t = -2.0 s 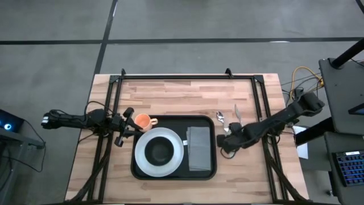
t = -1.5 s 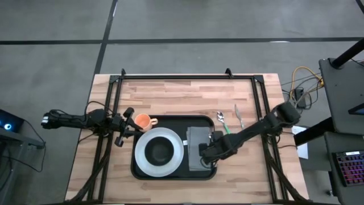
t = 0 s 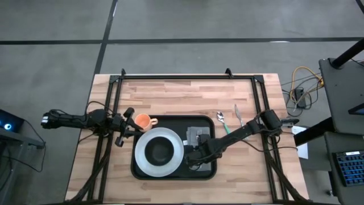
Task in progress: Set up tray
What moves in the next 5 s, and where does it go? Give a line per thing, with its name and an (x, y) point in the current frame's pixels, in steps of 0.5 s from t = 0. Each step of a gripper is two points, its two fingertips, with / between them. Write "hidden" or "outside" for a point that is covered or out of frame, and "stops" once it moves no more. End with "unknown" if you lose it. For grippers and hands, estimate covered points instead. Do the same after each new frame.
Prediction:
robot's right gripper: (199, 151)/(200, 151) (199, 149)/(200, 149) (199, 151)/(201, 151) (198, 151)/(201, 150) (201, 148)/(204, 148) (208, 136)/(212, 135) (218, 127)/(225, 124) (223, 129)/(230, 127) (224, 131)/(230, 128) (224, 132)/(230, 129) (227, 131)/(228, 130)

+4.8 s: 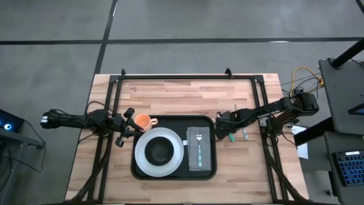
green-handled spoon: (226, 126) (225, 126) (219, 132) (212, 138) (202, 144) (193, 149) stops
robot's right gripper: (225, 132)/(229, 130) (227, 131)/(228, 130) (220, 130)/(221, 130) (213, 140)/(214, 140) (198, 150)/(199, 150) (191, 153)/(192, 153) (193, 153)/(194, 153) (192, 153)/(195, 153) (192, 152)/(197, 152) (197, 148)/(202, 148) (203, 137)/(209, 136)

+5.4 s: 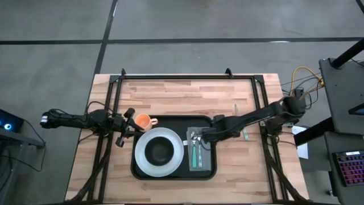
robot's right gripper: (214, 134)/(220, 133) (228, 131)/(234, 130) (237, 127)/(243, 127) (236, 127)/(242, 126) (240, 125)/(246, 125) (240, 126)/(246, 125) (238, 126)/(244, 126) (238, 126)/(243, 126) (239, 127)/(245, 128) (239, 127)/(245, 128) (241, 127)/(241, 127)

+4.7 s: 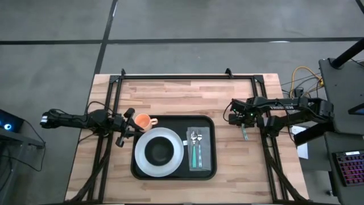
table knife: (242, 122) (241, 121) (236, 119) (229, 117) (225, 121) (224, 124) (224, 126) (218, 129) (213, 134) (209, 139) (206, 144)
robot's right gripper: (240, 127)/(244, 128) (241, 127)/(241, 127) (235, 123)/(235, 123) (230, 123)/(230, 123) (226, 129)/(226, 129) (224, 130)/(224, 130) (224, 132)/(224, 132) (220, 136)/(220, 136) (211, 139)/(211, 139) (208, 147)/(208, 147) (206, 151)/(207, 151)

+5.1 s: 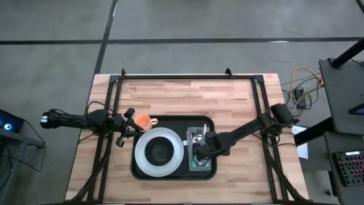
robot's right gripper: (206, 151)/(207, 151) (206, 153)/(206, 153) (205, 153)/(207, 153) (202, 152)/(206, 151) (199, 139)/(204, 137) (190, 134)/(195, 132) (181, 126)/(185, 123) (175, 126)/(178, 122) (176, 131)/(178, 126) (192, 136)/(193, 131) (209, 132)/(209, 127)

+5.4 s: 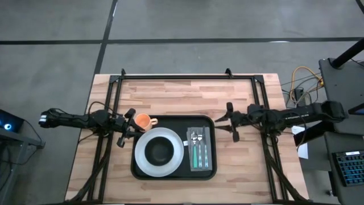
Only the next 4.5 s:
robot's right gripper: (214, 127)/(214, 122) (220, 125)/(219, 120) (226, 123)/(226, 119) (231, 124)/(230, 119) (229, 119)/(229, 114) stops

